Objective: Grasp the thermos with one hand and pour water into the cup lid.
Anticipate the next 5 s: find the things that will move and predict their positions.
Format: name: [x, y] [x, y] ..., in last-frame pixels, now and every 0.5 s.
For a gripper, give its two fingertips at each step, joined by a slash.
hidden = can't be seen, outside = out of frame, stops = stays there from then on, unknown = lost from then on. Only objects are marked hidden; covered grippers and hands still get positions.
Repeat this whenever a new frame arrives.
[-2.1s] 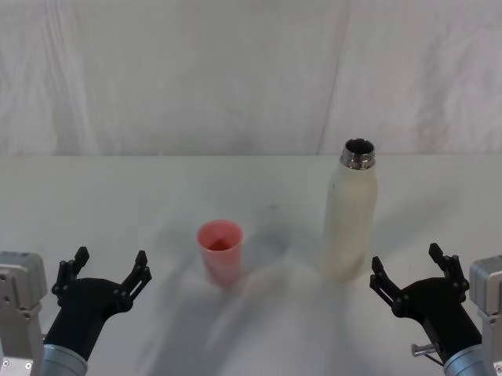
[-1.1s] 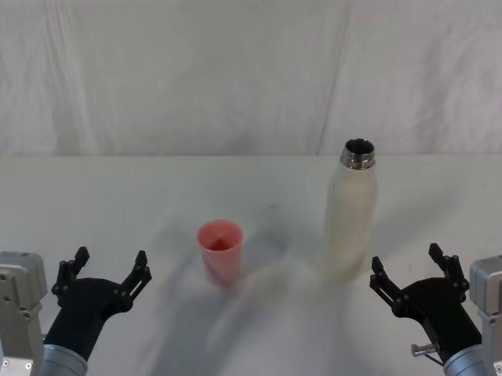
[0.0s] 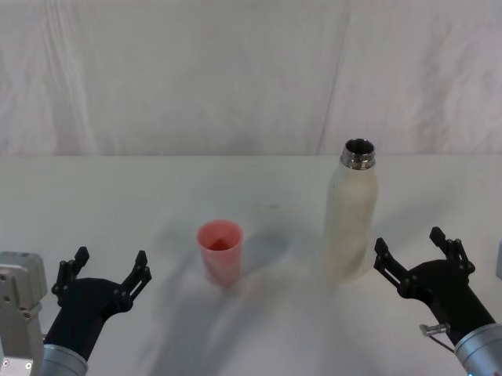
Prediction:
robot's right gripper: [379, 230]/[432, 221] [371, 208]/[422, 195] [350, 197]/[398, 182] [339, 191]/[386, 175] [331, 187]/[377, 173] [330, 189]/[376, 176] [327, 193]/[372, 180] [324, 192]/[368, 180] stops

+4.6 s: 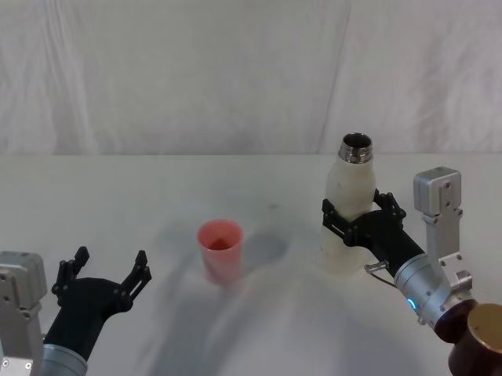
cream thermos bottle: [347, 207] [347, 207] [340, 187] [320, 163] [311, 162] [308, 172] [308, 180] [305, 181] [296, 180] [287, 181] [284, 179]
robot's right gripper: [324, 192]/[366, 180] [324, 192]/[366, 180] [320, 179]/[362, 164] [294, 164]/[332, 133] [290, 169]/[322, 131] [292, 183]/[316, 141] [292, 191]/[312, 150] [284, 192]/[300, 151] [275, 192]/[288, 151] [265, 195]/[276, 154] [264, 193]/[272, 152]

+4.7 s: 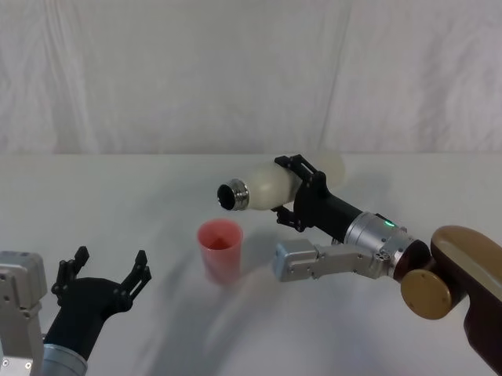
cream thermos bottle: [283, 181] [285, 178] [287, 176] [289, 173] [292, 172] [294, 173] [295, 173] [295, 173] stops
robot's right gripper: [263, 195]/[273, 153] [264, 192]/[272, 152] [268, 189]/[275, 148] [270, 187]/[276, 147] [273, 187]/[278, 147] [276, 186]/[280, 147] [277, 188]/[281, 148] [277, 188]/[281, 149] stops

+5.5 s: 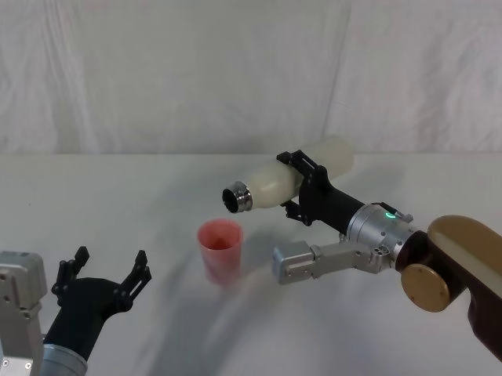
cream thermos bottle: [289, 175] [286, 179] [282, 173] [302, 164] [329, 164] [347, 170] [357, 173] [366, 176] [367, 178] [368, 181] [367, 183]
robot's right gripper: [272, 190]/[275, 151] [267, 193]/[274, 152] [261, 188]/[280, 145] [277, 167]/[311, 131] [309, 160]/[350, 136] [321, 159]/[362, 142] [332, 160]/[374, 148] [343, 158]/[385, 149] [345, 160]/[388, 152] [347, 163]/[390, 155] [345, 166]/[388, 159]

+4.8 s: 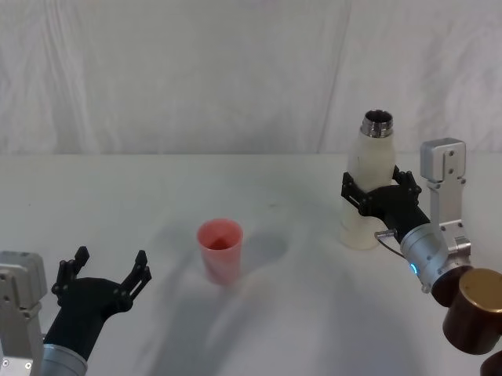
robot's right gripper: [346, 165]/[389, 158] [344, 166]/[387, 159] [343, 166]/[388, 159] [343, 166]/[388, 159] [343, 169]/[388, 162] [347, 173]/[391, 166] [343, 182]/[387, 174] [354, 189]/[399, 180] [361, 195]/[407, 186] [367, 196]/[415, 188] [361, 201]/[409, 192]

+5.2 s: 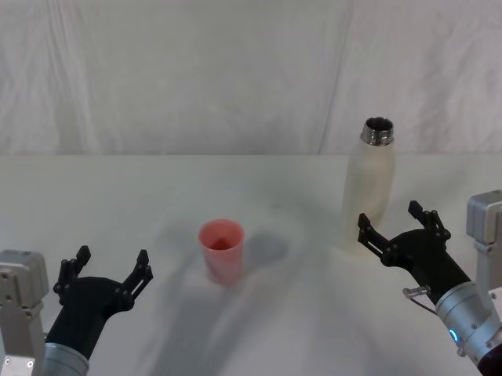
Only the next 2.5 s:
robot's right gripper: [360, 205]/[408, 195] [357, 215]/[407, 204] [354, 225]/[403, 214] stops

